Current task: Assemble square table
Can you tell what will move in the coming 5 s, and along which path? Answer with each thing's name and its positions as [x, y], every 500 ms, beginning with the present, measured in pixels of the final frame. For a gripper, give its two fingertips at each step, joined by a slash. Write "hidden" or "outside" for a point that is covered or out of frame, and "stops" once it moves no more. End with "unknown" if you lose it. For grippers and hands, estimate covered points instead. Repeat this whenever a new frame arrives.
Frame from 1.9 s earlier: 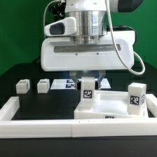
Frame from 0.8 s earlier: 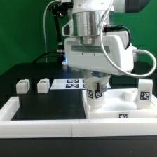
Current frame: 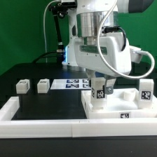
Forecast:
gripper: [95, 88]/[106, 92] [90, 88]/[112, 92] [89, 89]/[116, 90] [88, 90]/[116, 89] [89, 90]/[111, 89] [94, 90]/[107, 90] [92, 90]/[105, 91] [94, 90]/[103, 91] [99, 90]/[103, 92] [95, 89]/[108, 93] [89, 90]/[113, 92]

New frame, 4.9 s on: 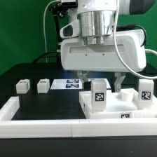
gripper: [89, 89]/[112, 92] [88, 90]/[116, 91] [84, 91]/[113, 90] [92, 91]/[105, 90] [92, 90]/[105, 91] [92, 90]/[103, 91] [97, 90]/[102, 92] [100, 90]/[102, 93] [95, 89]/[107, 93] [88, 91]/[113, 92] [85, 91]/[114, 90]

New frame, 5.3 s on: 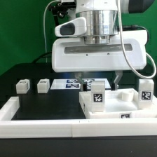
gripper: [86, 91]/[111, 90] [92, 91]/[105, 90] [92, 90]/[105, 91] [95, 90]/[103, 92] [98, 89]/[102, 92] [93, 88]/[107, 93] [86, 89]/[111, 92] [85, 90]/[114, 91] [84, 89]/[112, 89] [91, 89]/[104, 89] [92, 89]/[104, 90]

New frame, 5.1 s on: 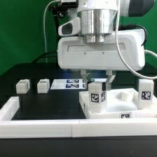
white square tabletop: [118, 106] [119, 106] [119, 106] [120, 106] [120, 106] [120, 106] [120, 106] [120, 106] [120, 106] [121, 105] [121, 104]
gripper: [92, 89]/[104, 90] [94, 89]/[102, 90] [99, 88]/[102, 90] [95, 88]/[105, 91] [89, 89]/[112, 91] [85, 89]/[113, 89] [82, 90]/[111, 89] [87, 90]/[105, 89] [89, 90]/[102, 89] [90, 89]/[102, 90] [91, 89]/[99, 90]

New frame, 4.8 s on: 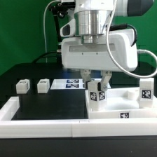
gripper: [91, 89]/[101, 90] [94, 88]/[99, 90] [98, 88]/[98, 91] [98, 88]/[97, 91] [94, 87]/[101, 92] [91, 88]/[108, 92] [93, 84]/[112, 87] [97, 79]/[114, 81] [95, 78]/[109, 81] [108, 79]/[117, 83] [108, 79]/[118, 84]

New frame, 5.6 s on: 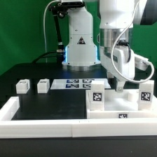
white table leg: [97, 96] [97, 96] [97, 96] [98, 96] [99, 97] [100, 98] [101, 99] [114, 96] [125, 92] [124, 87] [124, 81]
white square tabletop: [121, 106] [121, 106] [121, 106] [121, 106] [119, 106] [115, 105] [111, 105] [107, 102] [102, 100] [99, 98] [96, 96]
white table leg: [146, 95] [146, 95] [146, 95] [146, 95] [146, 94] [143, 93] [141, 91] [135, 85] [130, 81] hidden hidden
gripper: [112, 84]/[119, 91] [110, 89]/[117, 96] [109, 91]/[115, 98] [110, 94]/[111, 95] [110, 94]/[110, 95] [101, 93]/[102, 94] [90, 93]/[92, 94] [80, 93]/[82, 94] [76, 94]/[78, 94] [75, 95]/[78, 95] [73, 98]/[76, 97]

